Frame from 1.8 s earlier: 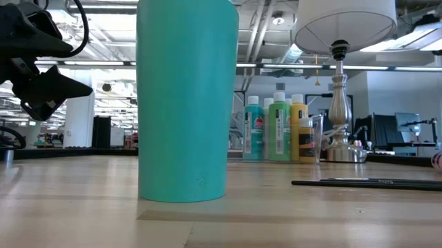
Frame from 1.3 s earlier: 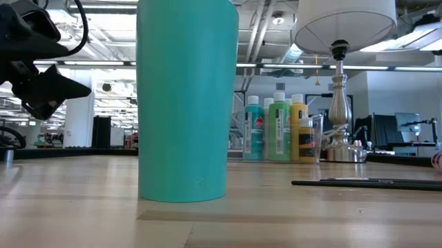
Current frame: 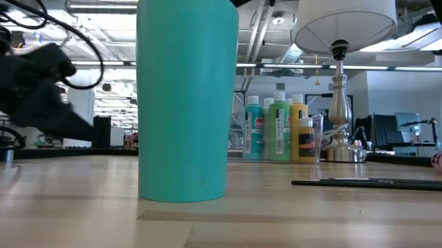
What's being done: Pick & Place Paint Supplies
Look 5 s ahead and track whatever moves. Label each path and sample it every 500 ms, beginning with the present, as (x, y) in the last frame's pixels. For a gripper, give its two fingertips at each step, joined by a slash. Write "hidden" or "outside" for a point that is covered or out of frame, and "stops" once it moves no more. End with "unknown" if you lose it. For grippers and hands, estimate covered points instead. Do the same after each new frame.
robot's left gripper: (99, 131)/(94, 126) (124, 135)/(125, 133) (125, 136)/(127, 135) (109, 147)/(111, 146) (110, 137)/(112, 134) (107, 134)/(105, 132) (107, 133)/(106, 130) (108, 131)/(107, 129) (109, 129)/(108, 127) stops
robot's right gripper: (150, 35)/(150, 35) (159, 49)/(159, 49) (151, 92)/(159, 96) (143, 88)/(155, 93) (141, 98)/(155, 102) (140, 116)/(153, 119) (142, 123)/(156, 126) (142, 121)/(156, 124) (148, 127)/(162, 129) (152, 131)/(166, 133) (150, 139)/(163, 142)

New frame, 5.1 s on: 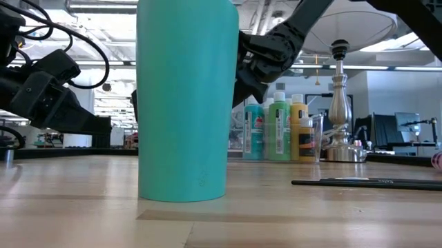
robot's left gripper: (111, 127)/(110, 125) (111, 126)/(110, 123) (112, 125)/(110, 123) (112, 125)/(110, 122) (112, 125)/(110, 122) (112, 124)/(110, 121) (112, 125)/(110, 122) (108, 129)/(104, 124) (83, 125)/(70, 116) (57, 113)/(33, 100) (33, 107)/outside
robot's right gripper: (149, 143)/(162, 146) (149, 152)/(161, 154) (142, 158)/(154, 159) (148, 163)/(155, 163) (157, 169)/(158, 169) (153, 159)/(153, 159) (142, 92)/(142, 92) outside outside outside outside

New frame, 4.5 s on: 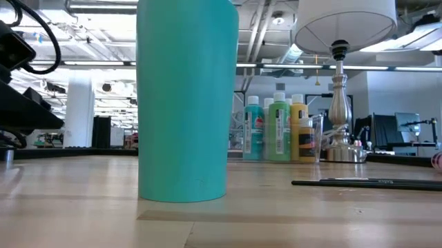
robot's left gripper: (57, 113)/(33, 100) (33, 107)/outside (35, 104)/outside (34, 104)/outside (36, 103)/(2, 86) (36, 103)/(1, 86) (40, 102)/(8, 86) (40, 102)/(8, 86) (44, 101)/(14, 86) stops

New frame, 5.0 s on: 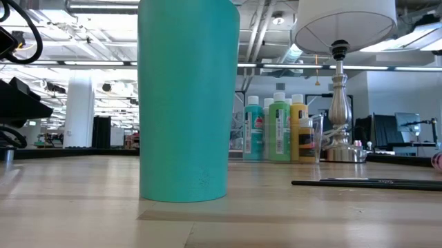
robot's left gripper: (45, 101)/(15, 85) (41, 99)/(11, 81) (21, 89)/outside (60, 97)/(33, 81) (45, 102)/(8, 83) (60, 106)/(31, 91) (74, 110)/(50, 99) (95, 115)/(80, 107) (118, 121)/(112, 116) (144, 108)/(147, 107) (157, 97)/(161, 94)
robot's right gripper: outside outside outside outside outside outside outside outside outside (308, 20)/(308, 20) (285, 36)/(285, 36)

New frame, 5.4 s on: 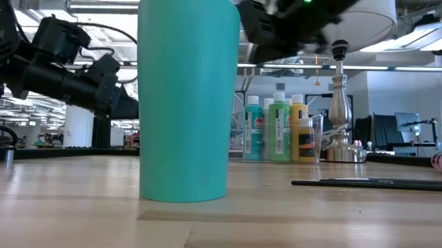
robot's left gripper: (150, 112)/(153, 109) (146, 127)/(148, 125) (146, 129)/(147, 127) (148, 127)/(149, 125) stops
robot's right gripper: (253, 61)/(253, 61) (236, 44)/(236, 44) (282, 42)/(282, 42) (344, 66)/(344, 66) (441, 101)/(441, 101) outside outside outside outside outside outside

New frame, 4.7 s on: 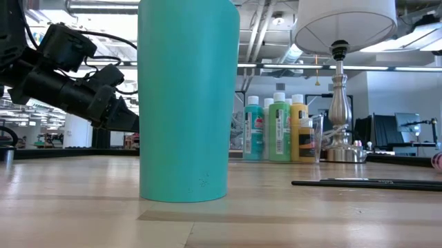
gray paint bottle: hidden hidden (323, 154) (328, 154) (337, 155) stops
robot's right gripper: outside outside outside outside outside outside (8, 4)/(8, 4) outside outside outside outside

